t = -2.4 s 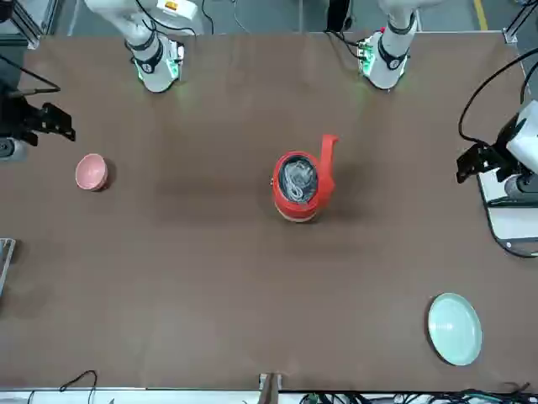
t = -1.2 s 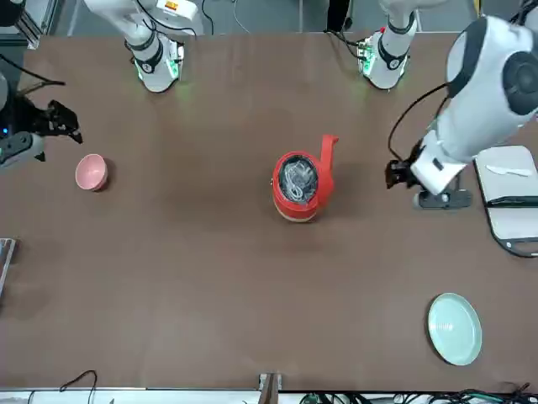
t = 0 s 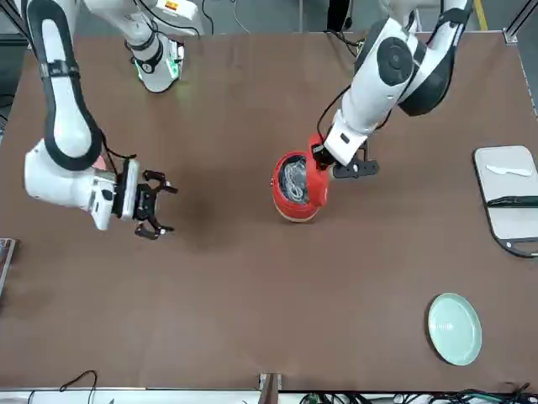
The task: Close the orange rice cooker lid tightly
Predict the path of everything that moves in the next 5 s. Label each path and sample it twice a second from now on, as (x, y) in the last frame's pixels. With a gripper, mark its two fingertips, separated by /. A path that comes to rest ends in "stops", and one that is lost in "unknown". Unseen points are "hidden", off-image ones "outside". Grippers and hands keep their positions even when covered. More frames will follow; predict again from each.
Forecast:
left gripper: (173, 230)/(177, 191) (204, 220)/(207, 187) (235, 210)/(238, 181) (251, 201)/(254, 173) (255, 199)/(259, 172) (260, 199)/(264, 172) (263, 198)/(267, 172) (265, 198)/(270, 173) (266, 200)/(272, 176) (267, 201)/(272, 178) (268, 200)/(272, 183)
right gripper: (314, 160)/(319, 168) (298, 166)/(302, 174) (284, 172)/(289, 178) (282, 172)/(287, 179) (292, 176)/(297, 183) (333, 187)/(338, 197) (386, 197)/(391, 206) (446, 199)/(450, 207) (450, 178)/(453, 186) (439, 172)/(441, 179) (446, 173)/(449, 180)

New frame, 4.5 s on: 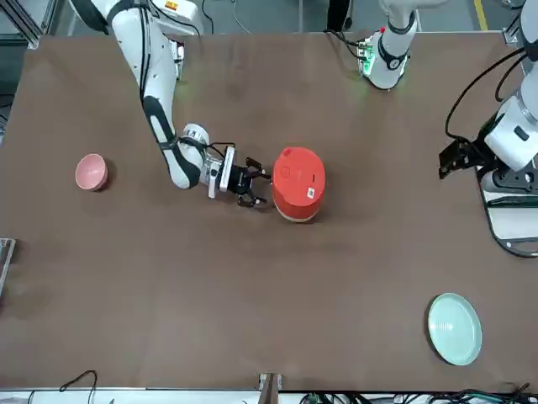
left gripper: (267, 201)/(272, 178) (268, 200)/(272, 183) (268, 199)/(272, 185) (266, 200)/(271, 186) (257, 212)/(266, 184) (245, 223)/(254, 193) (214, 245)/(220, 214) (180, 263)/(188, 229) (148, 269)/(166, 239) (145, 246)/(154, 227) (141, 223)/(141, 215)
right gripper: (439, 172)/(441, 179) (446, 173)/(449, 180) (446, 171)/(448, 179) (447, 171)/(449, 178) (448, 171)/(450, 178) (448, 170)/(450, 178) (448, 169)/(451, 177) stops

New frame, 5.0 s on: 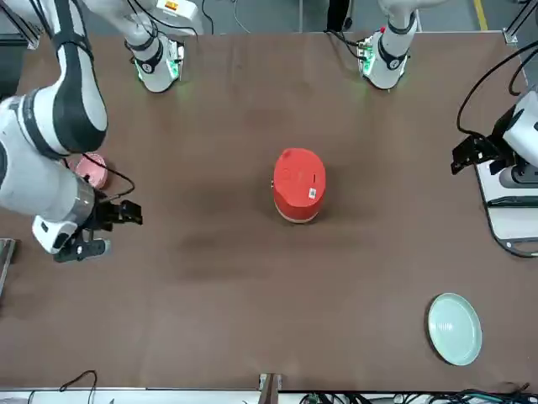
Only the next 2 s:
left gripper: (141, 223)/(141, 215) (110, 209)/(110, 201) (84, 192)/(85, 185) (79, 172)/(80, 164) (77, 163)/(79, 156)

